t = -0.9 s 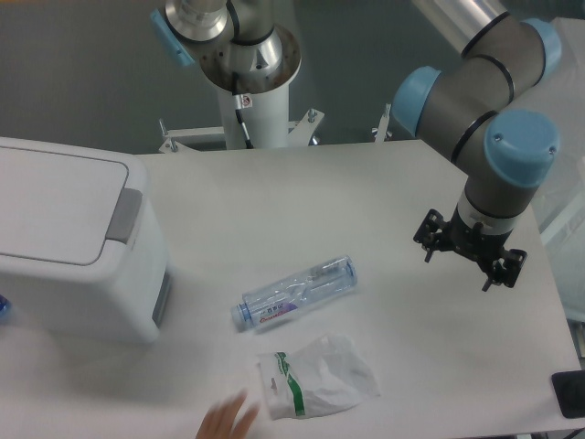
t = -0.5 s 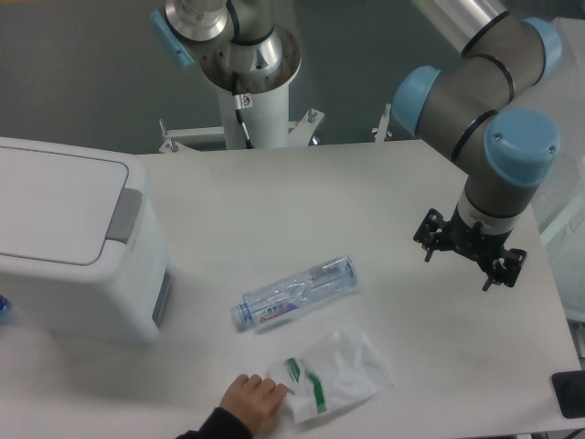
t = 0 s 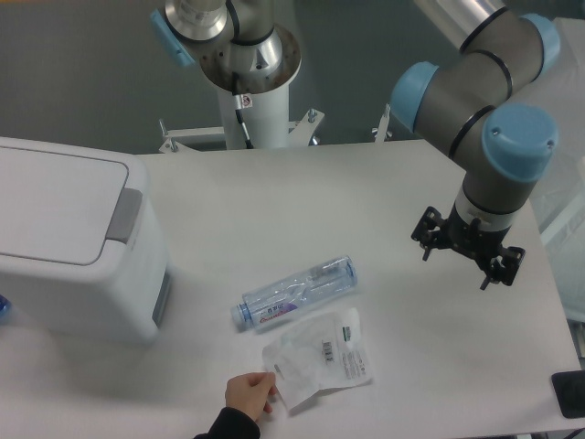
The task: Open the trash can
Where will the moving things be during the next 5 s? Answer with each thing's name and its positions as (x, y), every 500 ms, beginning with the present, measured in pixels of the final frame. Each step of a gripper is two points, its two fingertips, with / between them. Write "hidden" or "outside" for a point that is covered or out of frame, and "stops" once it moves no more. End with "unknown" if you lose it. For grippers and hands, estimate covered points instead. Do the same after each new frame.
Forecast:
gripper: (491, 283)/(436, 258) (481, 278)/(425, 254) (451, 267)/(392, 247) (344, 253)/(282, 229) (254, 253)/(191, 228) (226, 241)/(162, 216) (203, 244)/(142, 217) (202, 248)/(142, 221) (203, 248)/(142, 221) (251, 251)/(183, 227) (375, 254)/(308, 238)

